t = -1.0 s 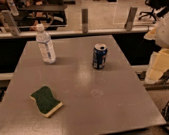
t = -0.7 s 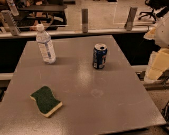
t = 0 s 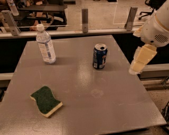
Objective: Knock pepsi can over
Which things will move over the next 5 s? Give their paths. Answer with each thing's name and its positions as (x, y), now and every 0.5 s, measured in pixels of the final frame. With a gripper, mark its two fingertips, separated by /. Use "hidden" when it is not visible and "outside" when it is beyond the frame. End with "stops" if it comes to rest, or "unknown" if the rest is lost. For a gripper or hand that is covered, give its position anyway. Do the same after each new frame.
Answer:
blue Pepsi can: (100, 56) (100, 56) (100, 56) (100, 56) (100, 56) (99, 57) (100, 55) (100, 55) (100, 59) (99, 63) (98, 67)
robot gripper with yellow fingers: (133, 72)/(134, 34) (119, 67)/(124, 33) (107, 62)/(115, 34) (102, 64)/(108, 38) (98, 65)/(102, 44) (96, 61)/(98, 49) (97, 58)/(98, 47) (98, 60)/(97, 48) (100, 64)/(97, 52) (99, 69)/(96, 57) (98, 74)/(95, 61)

